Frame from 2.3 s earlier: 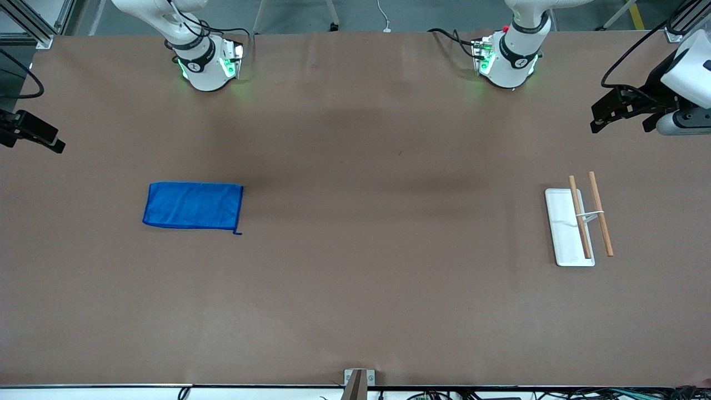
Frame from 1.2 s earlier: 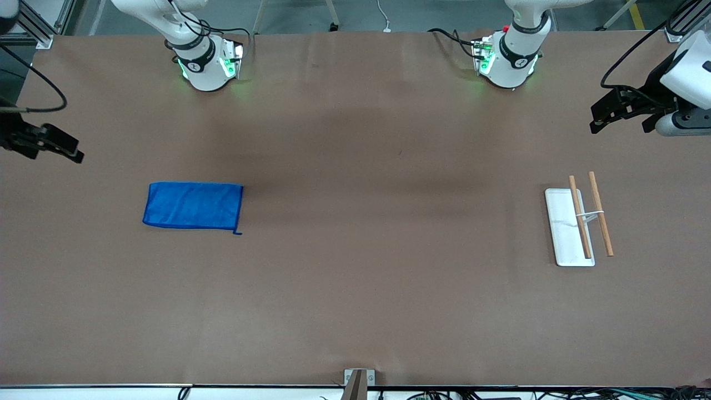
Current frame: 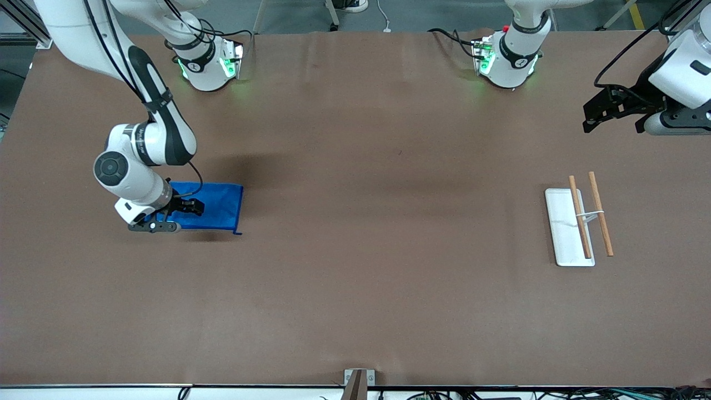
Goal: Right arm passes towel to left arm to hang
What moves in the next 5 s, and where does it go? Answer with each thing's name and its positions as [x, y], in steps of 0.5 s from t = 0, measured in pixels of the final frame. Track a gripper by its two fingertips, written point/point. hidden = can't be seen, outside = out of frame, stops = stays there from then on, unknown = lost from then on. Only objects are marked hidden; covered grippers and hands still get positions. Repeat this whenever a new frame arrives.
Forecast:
blue towel: [193, 207] [193, 207] [197, 207] [197, 208] [201, 209] [213, 207] [274, 208] [317, 179] [357, 160] [399, 155] [412, 147]
robot's left gripper: [586, 129]/[634, 129] [586, 129]/[634, 129] [585, 129]/[633, 129] [585, 129]/[633, 129] [585, 129]/[633, 129] [585, 129]/[633, 129] [582, 134]/[629, 134] [523, 132]/[556, 141] [473, 126]/[484, 141] [471, 148]/[457, 163] [438, 170]/[415, 184]
robot's right gripper: [170, 212]/[197, 213] [168, 207]/[195, 207] [172, 204]/[194, 204] [180, 205]/[184, 206] [185, 206]/[187, 206] [205, 201]/[207, 202] [266, 198]/[268, 198] [309, 167]/[309, 166] [372, 154]/[372, 154] [399, 147]/[399, 146] [411, 138]/[411, 137]

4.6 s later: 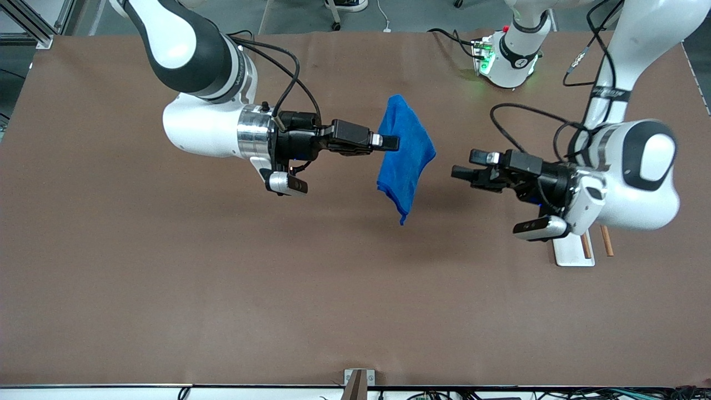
blue towel: [405, 154] [413, 146] [419, 146] [424, 148] [426, 190] [471, 204] [495, 204] [525, 210] [554, 217] [574, 216] [583, 199]
robot's left gripper: [470, 154]/[453, 168] [434, 170]/[411, 183] [431, 162]/[417, 170] [428, 168]/[427, 168] [456, 177]/[455, 177] [478, 187]/[477, 187] [498, 196]/[498, 196] [537, 203]/[538, 203] [571, 210]/[572, 210] [593, 204]/[593, 204] [602, 187]/[603, 187]
robot's right gripper: [401, 145]/[401, 144] [413, 137]/[413, 136] [417, 134]/[417, 133] [417, 134]/[418, 133] [399, 162]/[403, 154] [346, 204]/[357, 205] [298, 230]/[313, 230] [235, 242]/[257, 240] [141, 239]/[169, 238] [64, 202]/[102, 207] [16, 142]/[58, 150]

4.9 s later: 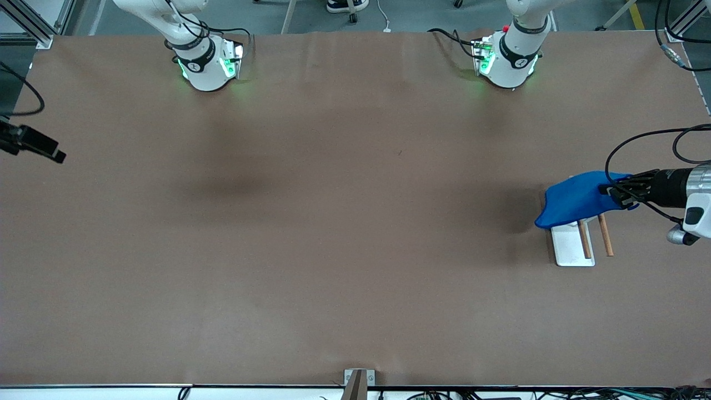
blue towel: [581, 199] [588, 200] [593, 203] [598, 205] [602, 208] [601, 208] [585, 209] stops
robot's left gripper: [600, 190]/[600, 189] [612, 188]/[612, 187] [612, 197]/[613, 196] [626, 199]/[626, 199] [640, 198]/[641, 197] [654, 202]/[655, 202] [645, 209]/[657, 204] [665, 212]/[697, 205] [689, 212]/outside [668, 185]/outside [643, 166]/[694, 167]
robot's right gripper: [21, 152]/[62, 160] [11, 137]/[54, 144] [21, 139]/[64, 143] stops

